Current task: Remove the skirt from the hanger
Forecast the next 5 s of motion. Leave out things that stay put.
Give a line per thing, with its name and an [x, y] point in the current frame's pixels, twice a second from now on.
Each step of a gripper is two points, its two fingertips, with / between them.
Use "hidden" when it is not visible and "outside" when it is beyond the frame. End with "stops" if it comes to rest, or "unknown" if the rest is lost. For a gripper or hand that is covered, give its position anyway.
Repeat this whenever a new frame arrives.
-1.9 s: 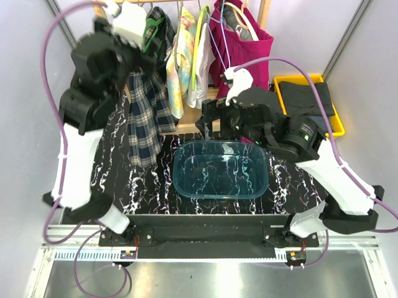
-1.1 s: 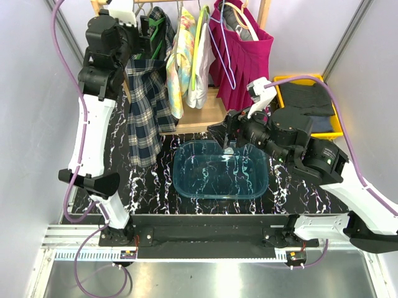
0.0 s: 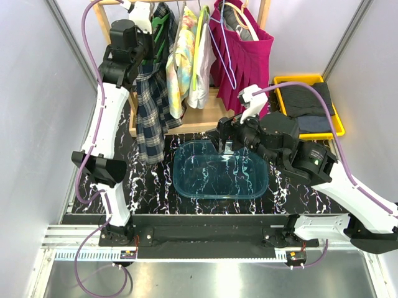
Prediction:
navy plaid skirt: [155, 90] [149, 81] [130, 129] [128, 158] [193, 189] [181, 173] [200, 168] [209, 164] [206, 126] [244, 122] [234, 135]
dark green hanger: [156, 37] [150, 30] [127, 77] [129, 117] [177, 152] [180, 146] [180, 117] [159, 71] [124, 33] [114, 77] [108, 129]
robot's left gripper: [152, 42]/[153, 42] [143, 30]/[145, 30] [117, 80]/[119, 80] [118, 130]/[119, 131] [144, 160]/[144, 161] [146, 148]/[146, 150] [145, 140]/[146, 142] [143, 125]/[144, 126] [120, 25]/[121, 26] [100, 92]/[102, 93] [94, 162]/[96, 162]
robot's right gripper: [207, 132]/[229, 122] [208, 139]/[228, 129] [207, 136]/[230, 125] [204, 138]/[225, 123] [247, 147]/[266, 123] [237, 155]/[247, 138] [265, 140]/[265, 140] [253, 125]/[253, 125] [206, 70]/[206, 70] [256, 47]/[256, 47] [231, 77]/[231, 77]

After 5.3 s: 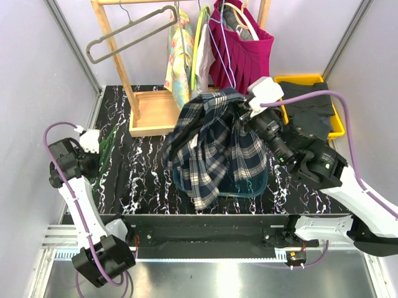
navy plaid skirt: [215, 144] [227, 152] [228, 155] [221, 164] stops
dark green hanger: [104, 158] [112, 164] [117, 165] [123, 167] stops
pastel floral skirt: [178, 62] [178, 62] [178, 62] [178, 62] [178, 62] [178, 62] [178, 62] [178, 61] [178, 60] [180, 58] [184, 54]
robot's left gripper: [98, 167]/[99, 168] [106, 169]/[107, 169] [96, 162]/[117, 161] [81, 135]/[106, 137] [100, 113]/[123, 120] [135, 80]/[158, 95] [161, 38]/[188, 46] [159, 34]/[187, 37] [147, 40]/[175, 43] [160, 29]/[185, 36] [178, 47]/[185, 50]
robot's right gripper: [233, 93]/[233, 93] [240, 96]/[240, 96] [229, 122]/[229, 122] [212, 147]/[212, 147] [209, 167]/[209, 167] [201, 165]/[215, 155] [211, 149]/[224, 138] [209, 150]/[221, 139] [210, 150]/[222, 139] [212, 148]/[224, 138] [213, 147]/[225, 137]

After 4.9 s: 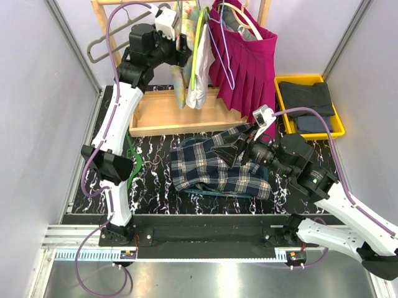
pastel floral skirt: [185, 55] [183, 50] [182, 47] [169, 62] [154, 87] [146, 105] [162, 114] [163, 115] [181, 112] [250, 129] [300, 174]
grey hanger: [180, 32] [180, 31] [176, 28] [163, 41] [147, 63] [135, 81] [148, 88] [149, 89] [152, 90] [155, 97] [141, 112]
robot's left gripper: [174, 45]/[190, 51] [177, 48]/[178, 49] [174, 43]/[175, 43] [157, 60]/[158, 60] [127, 102]/[128, 102] [118, 120]/[119, 121] [126, 129]/[127, 129] [128, 128]/[129, 129] [129, 128]/[130, 129] [132, 126]/[133, 126] [123, 141]/[124, 141]
robot's right gripper: [212, 148]/[224, 138] [213, 148]/[224, 139] [212, 152]/[223, 144] [212, 153]/[223, 144] [210, 148]/[222, 139] [185, 138]/[192, 132] [178, 130]/[181, 126] [181, 126]/[180, 123] [196, 114]/[196, 114] [295, 98]/[295, 98] [295, 91]/[295, 91]

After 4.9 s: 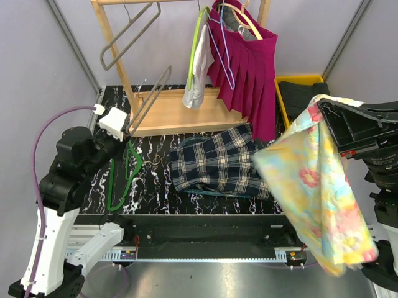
dark green hanger: [123, 167] [123, 167] [122, 166] [115, 162] [110, 161] stops
pastel floral skirt: [317, 183] [258, 155] [210, 143] [210, 162] [209, 170] stops
grey hanger: [147, 107] [127, 126] [119, 150] [121, 154] [124, 157] stops
white skirt: [198, 67] [198, 67] [197, 67] [198, 67] [198, 67] [198, 67] [198, 67] [198, 67] [196, 64] [193, 61] [179, 53]
lime green hanger: [197, 45] [197, 45] [197, 45] [197, 45] [197, 45] [197, 45] [197, 45] [196, 45] [191, 42] [189, 39] [170, 36]
robot's left gripper: [129, 135]/[130, 136] [111, 160]/[112, 160] [110, 168]/[111, 168] [112, 167]/[121, 169] [110, 166]/[130, 170] [101, 124]/[126, 131] [140, 61]/[163, 75] [184, 51]/[205, 60] [194, 37]/[199, 39] [191, 35]/[193, 35] [175, 27]/[177, 28]
robot's right gripper: [316, 94]/[316, 94] [247, 85]/[247, 85] [217, 98]/[217, 98] [211, 125]/[211, 125] [216, 148]/[216, 148] [217, 168]/[220, 167] [217, 155]/[235, 151] [231, 146]/[248, 142] [233, 147]/[250, 142] [237, 147]/[253, 142] [234, 149]/[250, 144]

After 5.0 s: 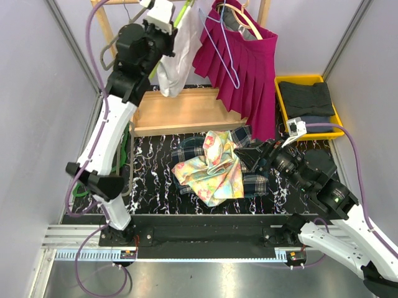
white skirt: [178, 53] [145, 90] [176, 106] [169, 114] [170, 119] [169, 123] [168, 123] [167, 121] [179, 118] [269, 130] [219, 123]
lime green hanger: [169, 36] [142, 69] [160, 76] [160, 88] [160, 91] [160, 94] [159, 95] [158, 94] [152, 106] [140, 114] [117, 146]
robot's left gripper: [172, 27]/[174, 28] [140, 64]/[143, 65] [140, 79]/[142, 81] [138, 93]/[140, 95] [138, 98]/[139, 100] [136, 99]/[138, 101] [137, 100]/[139, 102] [137, 100]/[138, 102] [140, 106]/[142, 108] [137, 112]/[139, 114] [112, 144]/[115, 145]
robot's right gripper: [234, 149]/[249, 144] [228, 147]/[244, 142] [204, 138]/[213, 137] [198, 120]/[202, 119] [209, 112]/[212, 113] [212, 111]/[215, 112] [212, 106]/[214, 107] [211, 106]/[211, 107] [223, 79]/[223, 79] [264, 69]/[264, 69] [240, 75]/[240, 75]

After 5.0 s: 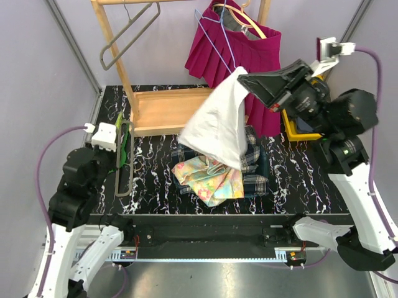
white skirt: [219, 123] [213, 145] [208, 155] [205, 157] stops
lime green hanger: [117, 146] [108, 165] [105, 173] stops
magenta pleated skirt: [241, 65] [241, 65] [241, 65] [241, 65] [241, 65] [241, 65] [241, 65] [241, 65] [241, 65] [220, 62] [224, 67]
light wooden hanger: [242, 19] [242, 19] [242, 19] [242, 19] [242, 19] [242, 19] [242, 19] [242, 19] [242, 19] [232, 14] [229, 17]
robot's left gripper: [112, 145]/[115, 145] [104, 158]/[106, 159] [97, 134]/[122, 138] [80, 105]/[113, 110] [80, 103]/[113, 110] [79, 100]/[113, 108] [89, 112]/[120, 119] [88, 113]/[119, 120] [87, 112]/[118, 119] [84, 110]/[116, 117] [83, 112]/[116, 119]
robot's right gripper: [240, 75]/[240, 75] [219, 109]/[219, 109] [218, 145]/[218, 145] [206, 183]/[212, 181] [197, 145]/[218, 137] [233, 65]/[263, 61] [246, 16]/[279, 12] [243, 13]/[271, 11] [244, 21]/[267, 19] [233, 30]/[242, 29] [228, 23]/[240, 22]

